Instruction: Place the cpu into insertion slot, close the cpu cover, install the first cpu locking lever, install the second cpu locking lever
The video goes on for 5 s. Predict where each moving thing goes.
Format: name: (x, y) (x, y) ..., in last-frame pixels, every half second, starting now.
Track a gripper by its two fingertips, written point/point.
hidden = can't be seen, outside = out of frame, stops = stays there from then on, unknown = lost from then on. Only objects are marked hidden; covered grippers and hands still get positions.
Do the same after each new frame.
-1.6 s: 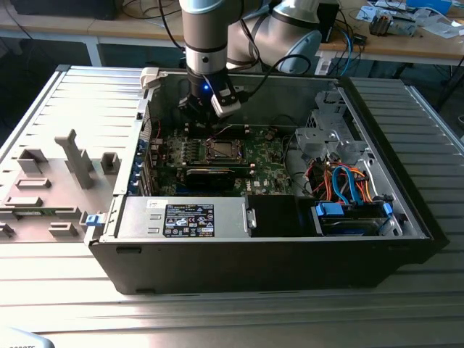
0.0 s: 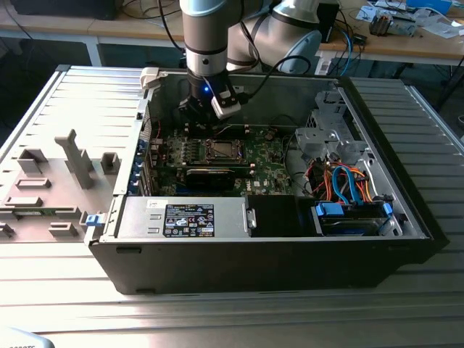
gripper: (210, 136)/(210, 136) (210, 136)/(210, 136) (210, 137)/(210, 137) (210, 137)/(210, 137) (210, 137)/(210, 137) (210, 138)/(210, 138) (210, 138)/(210, 138) (210, 139)/(210, 139) (213, 138)/(212, 138) (216, 138)/(216, 138) (220, 139)/(219, 139)

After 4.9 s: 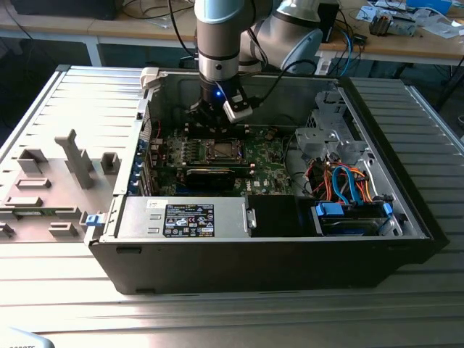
gripper: (219, 138)/(219, 138) (222, 139)/(221, 139) (225, 139)/(224, 139) (228, 139)/(228, 139) (229, 138)/(228, 138) (229, 137)/(229, 137) (229, 142)/(229, 142) (230, 149)/(230, 149) (230, 144)/(230, 144) stops

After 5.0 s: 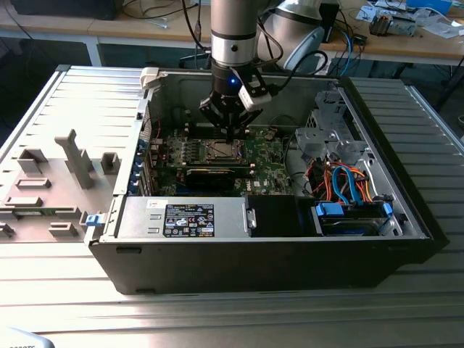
second metal CPU locking lever: (239, 150) (239, 150) (238, 150) (238, 150) (236, 150) (233, 151) (229, 152) (226, 154) (224, 155) stops
gripper: (231, 142)/(230, 142) (231, 141)/(230, 141) (231, 146)/(231, 146) (231, 153)/(231, 153) (229, 156)/(229, 156) (227, 156)/(227, 156) (226, 157)/(225, 157) (219, 158)/(219, 158) (212, 157)/(212, 157) (207, 156)/(207, 156) (206, 158)/(205, 158)

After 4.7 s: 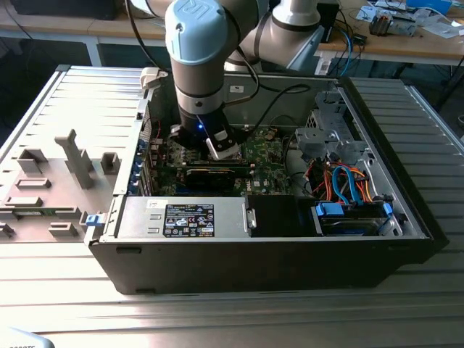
gripper: (206, 156)/(206, 156) (206, 159)/(205, 159) (205, 158)/(205, 158) (205, 157)/(205, 157) (205, 159)/(205, 159) (205, 160)/(205, 160) (206, 154)/(206, 154) (208, 151)/(207, 151) (210, 150)/(210, 150) (216, 150)/(216, 150) (218, 147)/(218, 147)

